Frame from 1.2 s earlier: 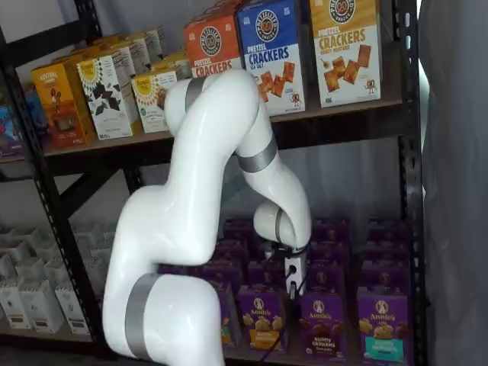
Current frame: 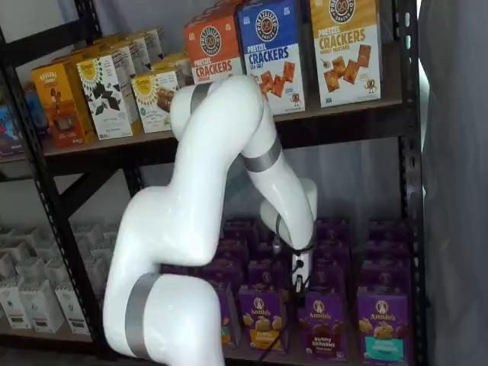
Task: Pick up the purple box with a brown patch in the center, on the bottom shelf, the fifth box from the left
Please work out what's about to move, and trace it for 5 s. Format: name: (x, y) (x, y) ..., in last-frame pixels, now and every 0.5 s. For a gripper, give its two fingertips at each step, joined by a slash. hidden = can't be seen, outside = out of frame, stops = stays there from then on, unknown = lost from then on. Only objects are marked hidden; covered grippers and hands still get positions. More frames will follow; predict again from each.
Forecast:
purple box with brown patch: (323, 324) (323, 324) (323, 324) (323, 324) (323, 324) (323, 325) (323, 324) (322, 325) (321, 327) (314, 334) (304, 339)
gripper: (300, 304)/(303, 277) (305, 305)/(308, 279) (309, 312)/(312, 286) (311, 316)/(314, 290) (312, 313)/(314, 294) (311, 314)/(313, 295) (310, 310)/(312, 296) (311, 310)/(312, 298) (311, 311)/(312, 301) (303, 316)/(304, 306) (290, 324)/(291, 313)

